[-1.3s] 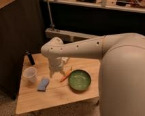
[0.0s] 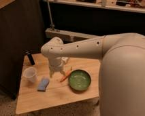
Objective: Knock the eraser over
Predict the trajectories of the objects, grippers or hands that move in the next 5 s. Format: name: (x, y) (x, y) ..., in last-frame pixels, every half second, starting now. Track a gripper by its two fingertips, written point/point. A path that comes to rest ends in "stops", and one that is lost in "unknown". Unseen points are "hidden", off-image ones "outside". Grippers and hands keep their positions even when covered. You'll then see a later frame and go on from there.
robot's right gripper: (51, 76)/(65, 74) (51, 76)/(65, 74) (51, 76)/(65, 74) (51, 74)/(66, 74) (57, 65)/(66, 66) (59, 57)/(60, 57) (53, 53)/(54, 53) (52, 51)/(52, 51) (52, 51)/(53, 51) (52, 51)/(52, 51) (44, 47)/(45, 47)

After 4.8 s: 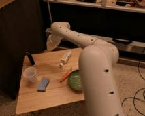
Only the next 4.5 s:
robot's right gripper: (49, 49)/(49, 49) (38, 45)/(39, 45) (35, 44)/(35, 44) (32, 46)/(32, 46) (31, 47)/(31, 47) (31, 49)/(31, 49) (32, 49)/(32, 49) (35, 49)/(36, 49) (35, 52)/(35, 51) (28, 55)/(29, 54)

